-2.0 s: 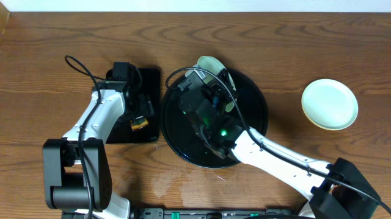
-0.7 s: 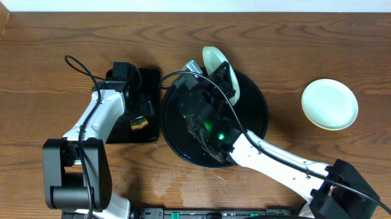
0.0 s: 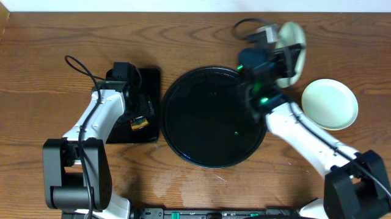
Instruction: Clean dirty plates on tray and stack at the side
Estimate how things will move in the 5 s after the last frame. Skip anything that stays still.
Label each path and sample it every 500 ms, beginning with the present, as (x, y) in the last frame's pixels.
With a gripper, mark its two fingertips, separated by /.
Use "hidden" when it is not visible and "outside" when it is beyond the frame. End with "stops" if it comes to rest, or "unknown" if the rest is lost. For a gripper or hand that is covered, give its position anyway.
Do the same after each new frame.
pale green plate: (290, 54) (319, 84) (323, 97) stops
pale green plate with yellow edge: (330, 105) (323, 101) stops
robot's left gripper: (130, 116)/(153, 116) (131, 115)/(153, 116) (131, 116)/(153, 116) (131, 115)/(153, 116) (131, 116)/(153, 116) (131, 116)/(153, 116) (131, 115)/(153, 116) (131, 116)/(153, 116) (131, 116)/(153, 116) (130, 117)/(154, 119) (105, 101)/(137, 103)
robot's right gripper: (304, 47)/(304, 47) (354, 88)/(354, 88) (343, 92)/(360, 103) (268, 83)/(289, 82) (218, 117)/(244, 100) (264, 107)/(301, 93) (275, 132)/(308, 123) (273, 130)/(306, 121) stops

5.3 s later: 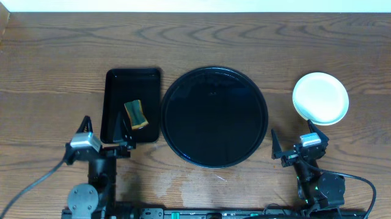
robot's left gripper: (94, 111)/(129, 113) (107, 118)/(137, 120) (112, 122)/(140, 125) stops

